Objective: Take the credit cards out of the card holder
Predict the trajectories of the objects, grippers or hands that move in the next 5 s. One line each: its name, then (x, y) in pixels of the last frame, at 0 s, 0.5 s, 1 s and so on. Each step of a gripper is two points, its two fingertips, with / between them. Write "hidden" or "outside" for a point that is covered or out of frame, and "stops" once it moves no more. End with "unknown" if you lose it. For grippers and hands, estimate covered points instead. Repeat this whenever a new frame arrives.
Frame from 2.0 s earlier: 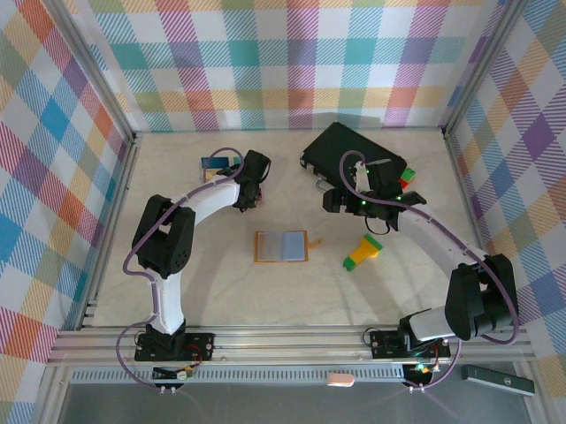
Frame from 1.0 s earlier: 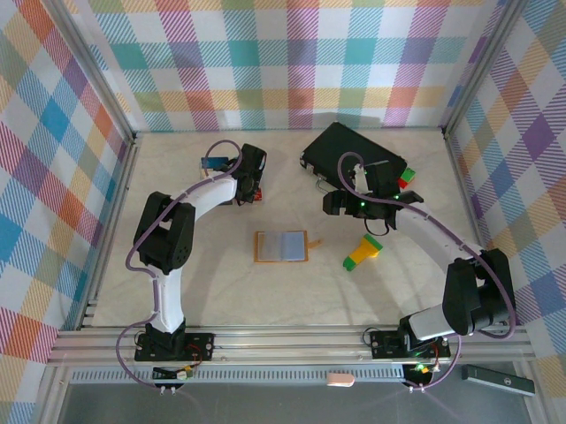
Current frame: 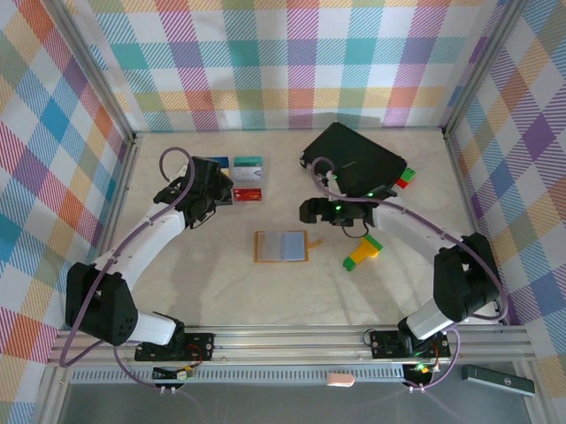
robot's left gripper: (204, 205)/(222, 183) (184, 215)/(210, 196) (178, 217)/(205, 200) (177, 218)/(204, 200) (178, 218)/(205, 201) (185, 219)/(211, 202) (216, 227)/(229, 216) (248, 236)/(256, 229) (261, 233)/(266, 229) (259, 241)/(263, 239) (259, 244)/(261, 243)
robot's right gripper: (303, 217)/(328, 218) (272, 242)/(294, 241) (263, 244)/(282, 242) (262, 245)/(280, 243) (263, 245)/(278, 244) (268, 245)/(277, 245) (273, 244)/(280, 244) (287, 240)/(297, 240) (291, 228)/(300, 229) (276, 240)/(280, 241) (277, 245)/(281, 246)

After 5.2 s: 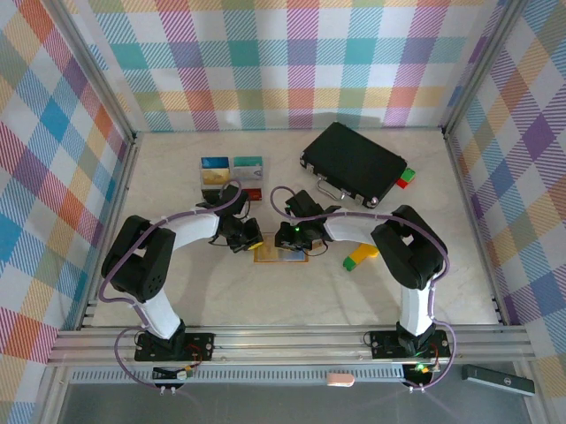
gold credit card: (268, 247) (268, 247) (270, 247) (274, 246) (272, 245) (271, 244) (271, 244) (279, 244) (295, 228) (312, 204) (313, 195)
robot's left gripper: (259, 244)/(260, 243) (259, 244)/(260, 243) (259, 243)/(261, 243) (255, 240)/(259, 238) (261, 241)/(263, 240) (261, 241)/(262, 241) (262, 241)/(262, 240) (260, 241)/(264, 239) (257, 234)/(269, 229) (276, 206)/(291, 196) (300, 198)/(308, 191)
robot's right gripper: (278, 245)/(281, 246) (276, 246)/(279, 247) (277, 245)/(278, 245) (284, 245)/(285, 245) (283, 242)/(283, 242) (277, 241)/(279, 242) (276, 243)/(278, 244) (280, 240)/(281, 241) (301, 234)/(301, 234) (321, 204)/(321, 204) (322, 194)/(322, 194)

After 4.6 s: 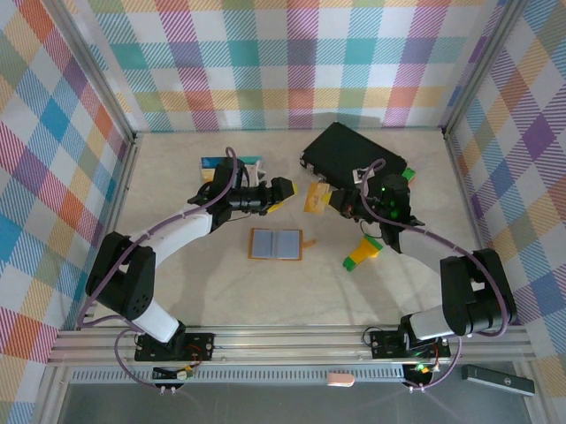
gold credit card: (317, 197) (312, 194) (312, 194) (265, 190) (227, 187) hidden hidden (218, 178) (217, 176) stops
robot's left gripper: (284, 202)/(297, 192) (304, 195)/(310, 190) (308, 191)/(308, 191) (267, 187)/(268, 186) (220, 178)/(220, 178) (217, 178)/(217, 177) (207, 182)/(208, 182) (210, 174)/(210, 174) stops
robot's right gripper: (323, 199)/(323, 199) (321, 194)/(321, 194) (320, 195)/(320, 195) (326, 183)/(337, 191) (339, 191)/(362, 198) (344, 194)/(369, 200) stops

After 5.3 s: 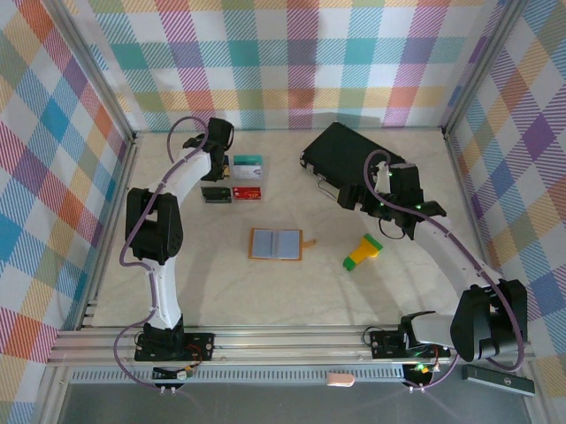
robot's left gripper: (210, 170)/(210, 166) (211, 166)/(211, 163) (209, 164)/(211, 156) (183, 194)/(197, 175) (180, 208)/(205, 189) (179, 207)/(205, 190) (178, 208)/(204, 191) (181, 209)/(207, 192) (186, 227)/(210, 209) (219, 230)/(232, 220) (256, 241)/(258, 239)
robot's right gripper: (341, 196)/(366, 202) (341, 196)/(366, 202) (340, 197)/(364, 204) (328, 204)/(353, 211) (278, 226)/(303, 228) (257, 242)/(280, 239) (255, 244)/(276, 241) (258, 244)/(277, 241) (262, 244)/(277, 242) (268, 242)/(278, 241) (271, 242)/(277, 241)

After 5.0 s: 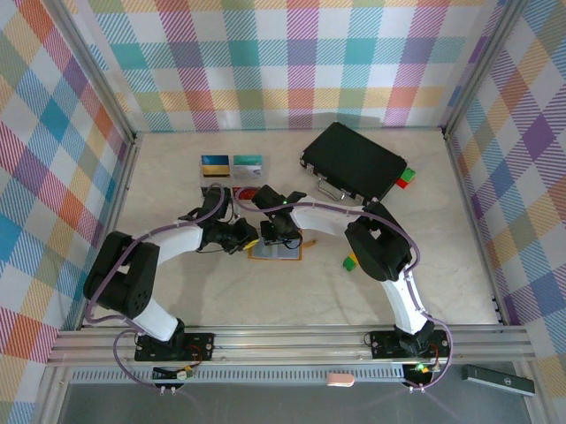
robot's left gripper: (256, 241)/(258, 239) (256, 244)/(256, 244) (254, 245)/(258, 242) (230, 234)/(241, 224) (202, 244)/(215, 228) (199, 245)/(215, 227) (202, 245)/(217, 227) (223, 240)/(233, 231) (240, 237)/(247, 230) (247, 236)/(253, 232) (250, 237)/(252, 236)
robot's right gripper: (271, 242)/(277, 241) (270, 241)/(279, 239) (303, 235)/(315, 234) (277, 232)/(291, 230) (251, 248)/(266, 244) (253, 250)/(268, 245) (259, 248)/(268, 246) (265, 245)/(268, 245) (280, 245)/(288, 244) (280, 228)/(288, 228) (272, 240)/(275, 240)

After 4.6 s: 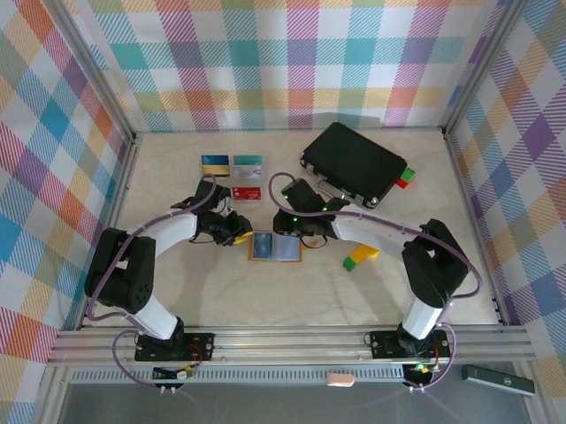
robot's right gripper: (276, 227)/(283, 228) (272, 240)/(275, 241) (271, 240)/(273, 240) (270, 239)/(273, 240) (269, 241)/(272, 242) (271, 242)/(271, 242) (275, 240)/(275, 240) (275, 241)/(275, 241) (271, 242)/(275, 243) (273, 244)/(273, 244) (279, 243)/(279, 243)

